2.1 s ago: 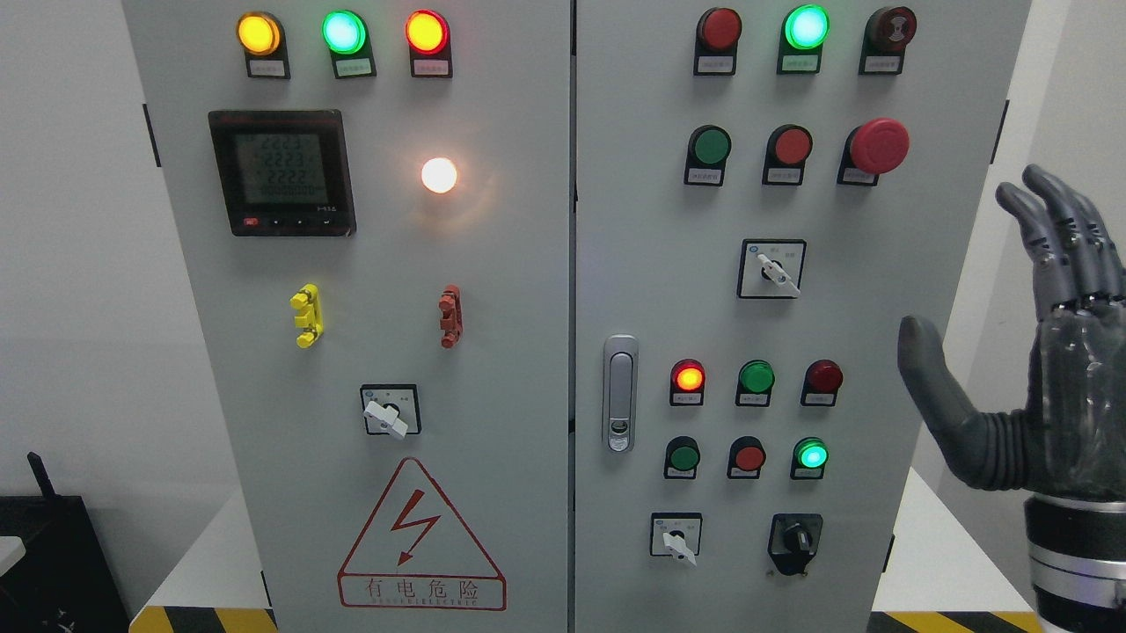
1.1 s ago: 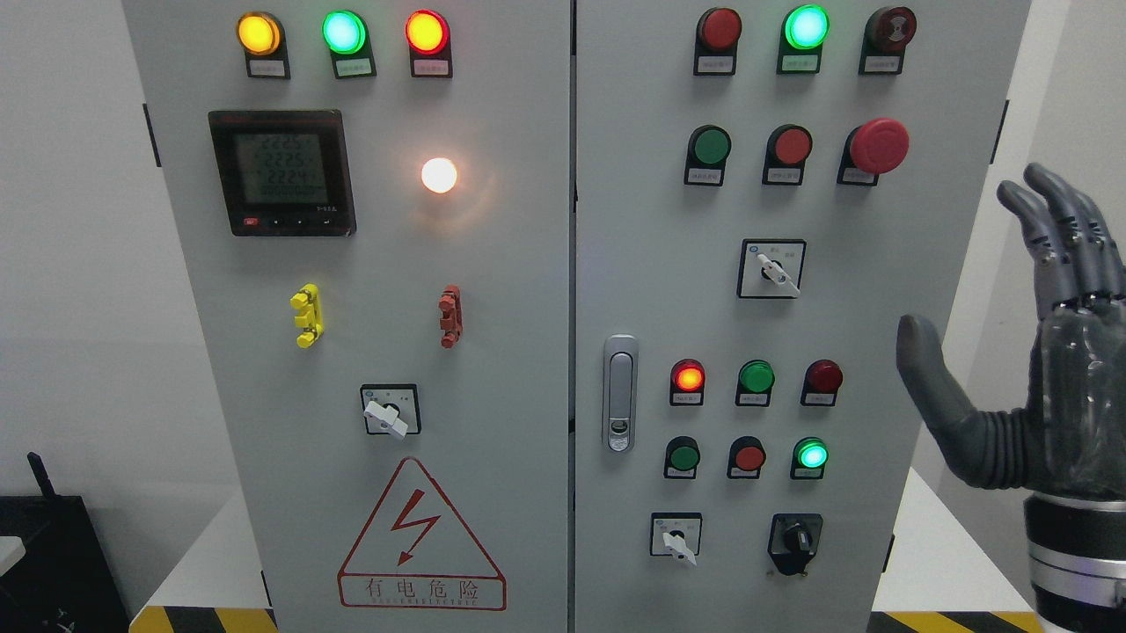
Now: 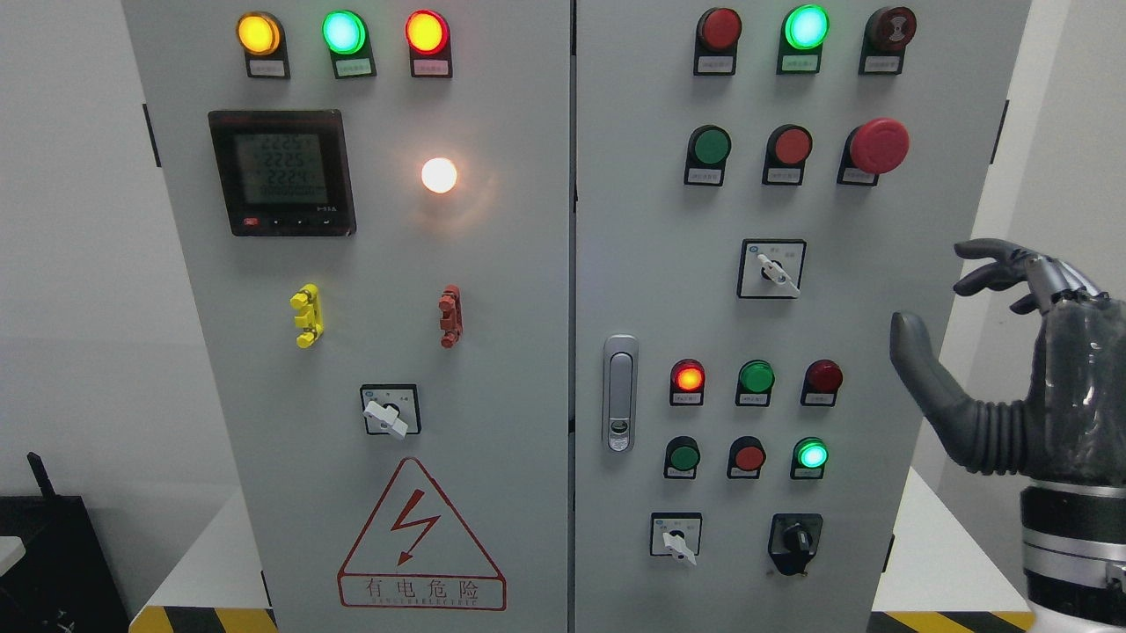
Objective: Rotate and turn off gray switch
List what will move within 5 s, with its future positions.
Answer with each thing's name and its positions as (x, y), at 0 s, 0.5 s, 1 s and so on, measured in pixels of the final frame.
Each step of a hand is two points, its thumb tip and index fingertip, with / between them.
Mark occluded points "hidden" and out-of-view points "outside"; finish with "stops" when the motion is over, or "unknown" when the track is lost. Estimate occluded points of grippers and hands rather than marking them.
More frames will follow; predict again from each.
gray robot hand: (904, 318)/(957, 248) (879, 317)/(928, 271) (843, 318)/(891, 285) (805, 307)/(851, 284) (787, 289)/(834, 272) (776, 279)/(825, 268) (769, 279)/(816, 273) (765, 278)/(813, 274) (765, 274)/(812, 273) (757, 276)/(802, 276) (750, 277)/(794, 278)

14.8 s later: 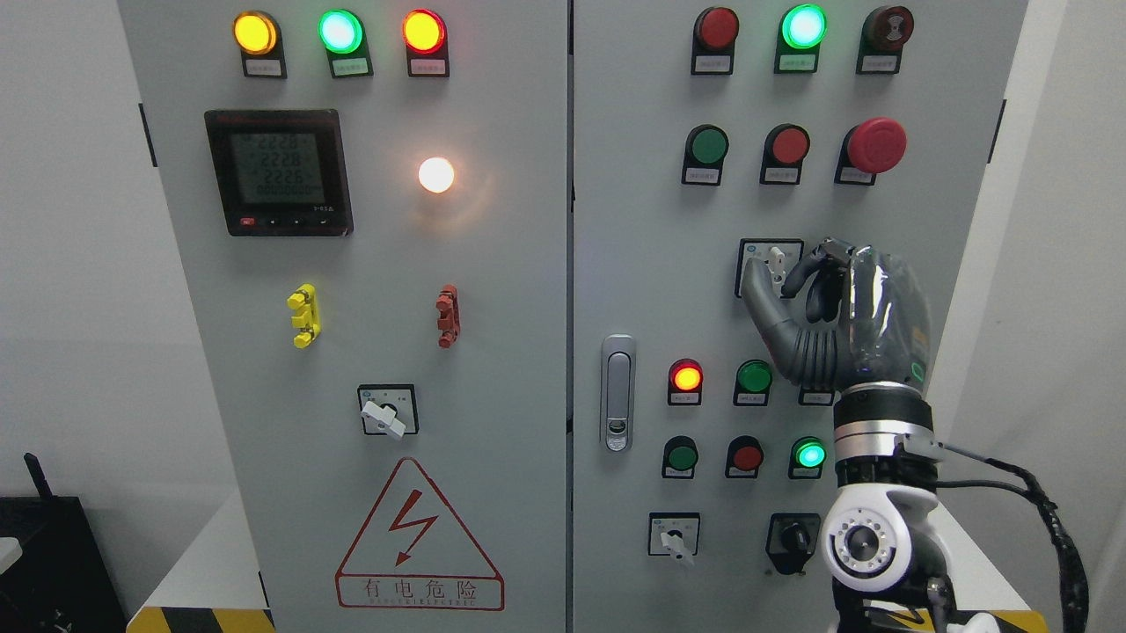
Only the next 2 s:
gray robot hand: (753, 262)/(785, 290) (759, 262)/(791, 285) (766, 265)/(799, 280) (773, 309)/(806, 285) (783, 375)/(820, 283)

